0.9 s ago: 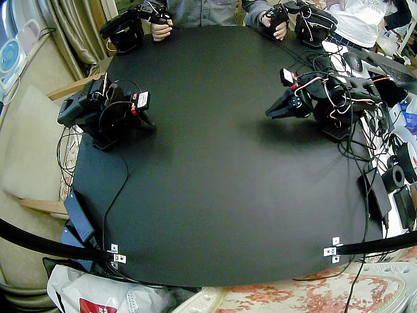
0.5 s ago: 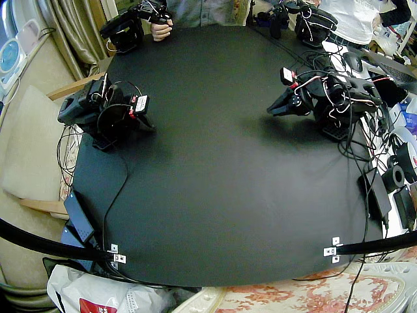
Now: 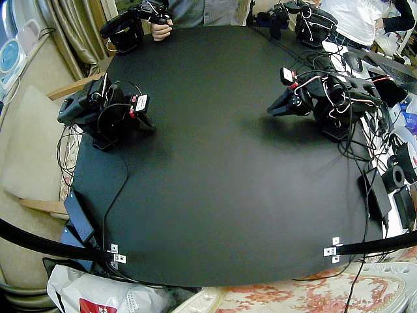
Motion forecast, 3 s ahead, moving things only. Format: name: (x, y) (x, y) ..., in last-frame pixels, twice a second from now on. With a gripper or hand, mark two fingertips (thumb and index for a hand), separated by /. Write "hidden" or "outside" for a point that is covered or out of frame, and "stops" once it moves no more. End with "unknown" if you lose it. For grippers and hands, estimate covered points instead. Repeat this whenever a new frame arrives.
right gripper: (272, 115)/(267, 110) (272, 115)/(267, 110) (271, 115)/(267, 110) (267, 111)/(263, 105) (254, 95)/(251, 89) (256, 101)/(252, 95) (257, 105)/(253, 100)
hand on the right: outside (263, 25)/(283, 27) (267, 25)/(278, 28) (264, 19)/(272, 23) (260, 8)/(266, 14) (265, 18)/(274, 21) (268, 25)/(280, 26)
bare hand with navy sleeve: outside outside (253, 54)/(224, 58) (249, 70)/(202, 74) (240, 65)/(194, 67) outside outside

